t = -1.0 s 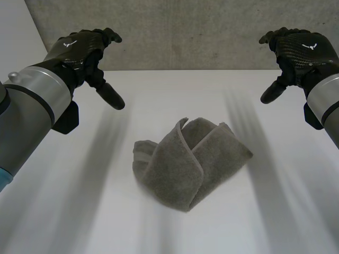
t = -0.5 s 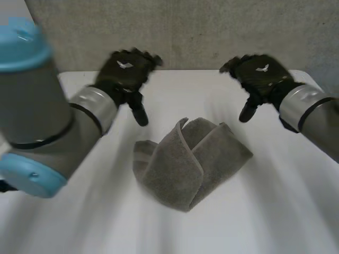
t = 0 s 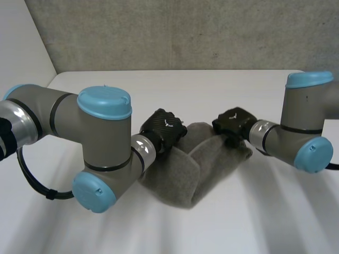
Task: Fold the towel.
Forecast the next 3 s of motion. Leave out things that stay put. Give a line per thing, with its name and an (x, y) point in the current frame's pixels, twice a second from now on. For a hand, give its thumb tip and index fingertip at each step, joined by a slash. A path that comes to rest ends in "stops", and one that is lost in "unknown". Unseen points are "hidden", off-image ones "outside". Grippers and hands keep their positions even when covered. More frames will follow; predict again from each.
gray towel: (190, 163) (192, 47) (189, 85) (186, 124) (184, 156) stops
left robot hand: (172, 148)/(184, 133) outside outside outside (115, 182)/(122, 160) (110, 183)/(122, 157) (105, 184)/(122, 154)
right robot hand: (228, 143)/(216, 131) outside outside outside (266, 171)/(243, 150) (273, 165)/(257, 148) (279, 158)/(271, 147)

